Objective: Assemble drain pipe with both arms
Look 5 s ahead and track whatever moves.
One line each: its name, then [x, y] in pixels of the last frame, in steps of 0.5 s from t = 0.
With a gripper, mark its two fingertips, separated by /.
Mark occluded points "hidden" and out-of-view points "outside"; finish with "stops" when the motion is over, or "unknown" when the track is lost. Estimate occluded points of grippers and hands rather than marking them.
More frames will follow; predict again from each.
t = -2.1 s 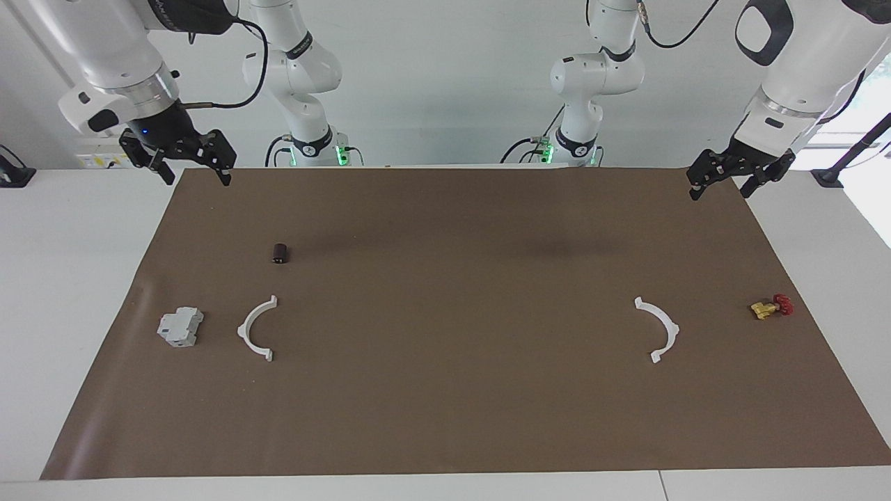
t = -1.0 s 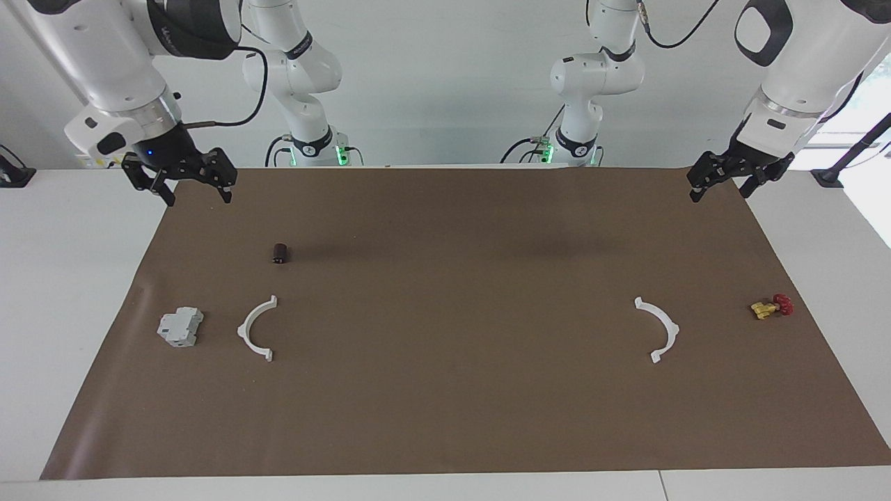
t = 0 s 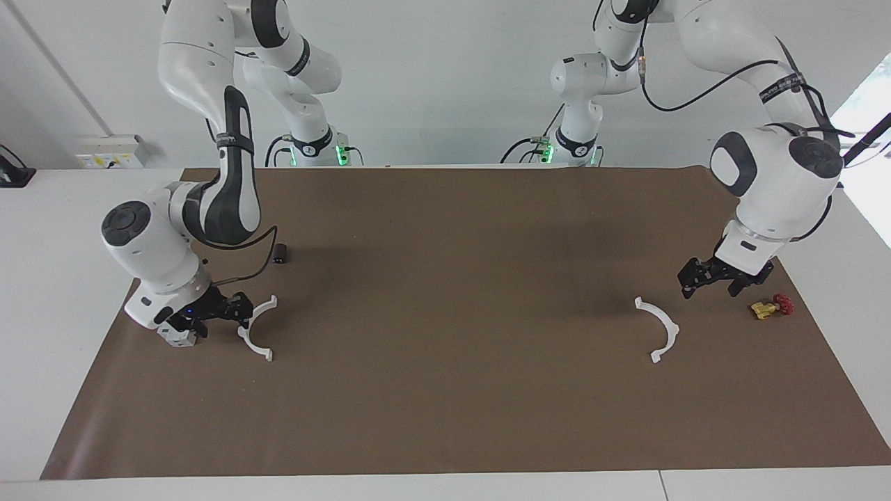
white half-ring pipe clamp: [255, 328] [255, 328] [255, 328] [260, 326] [373, 312] [449, 305] [457, 312] stops
white half-ring pipe clamp: [660, 328] [660, 328] [660, 328] [660, 328] [663, 328] [674, 314] [667, 308] [605, 308] [550, 300] [505, 309] [499, 320]
robot's left gripper: [689, 295]/[732, 293] [670, 318]/[710, 318] [663, 329]/[700, 329] [662, 331]/[691, 331] [672, 332]/[681, 332] [685, 318]/[694, 318] [679, 312]/[689, 312] [617, 311]/[626, 311] [558, 303]/[567, 302] [511, 313]/[520, 312] [505, 323]/[514, 322]
robot's right gripper: [204, 333]/[244, 325] [223, 334]/[252, 327] [230, 334]/[251, 329] [244, 334]/[252, 332] [353, 319]/[363, 317] [434, 309]/[442, 308] [439, 314]/[447, 314] [431, 321]/[451, 320] [304, 303]/[351, 304] [209, 224]/[261, 226] [205, 177]/[257, 179]

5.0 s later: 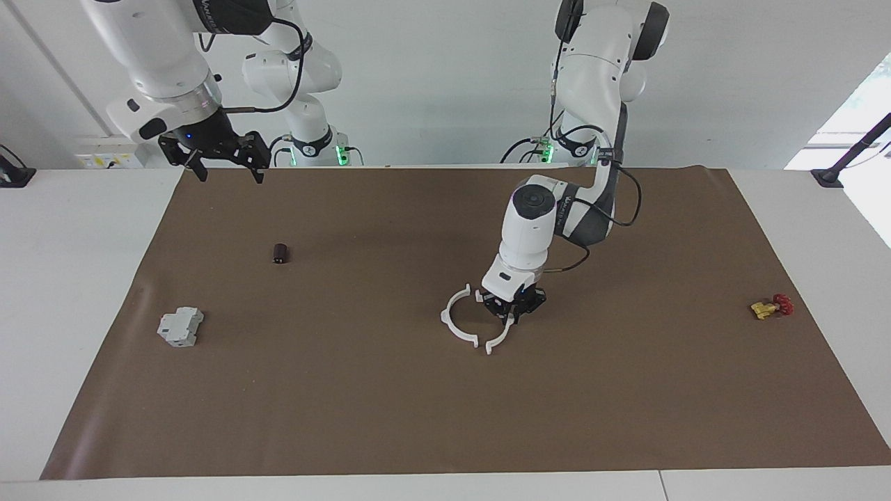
robot's left gripper: [505, 323]/[513, 322] [497, 319]/[506, 319] [496, 318]/[504, 318] [495, 317]/[503, 317] [488, 316]/[510, 315] [494, 318]/[532, 314] [576, 296]/[617, 289] [650, 269]/[692, 263] [692, 232]/[736, 228] [697, 204]/[741, 200] [697, 201]/[741, 198]
robot's right gripper: [206, 177]/[258, 179] [206, 178]/[256, 181] [207, 180]/[258, 183] [205, 182]/[255, 185] [204, 183]/[255, 186] [198, 185]/[249, 188] [187, 185]/[237, 189] stops

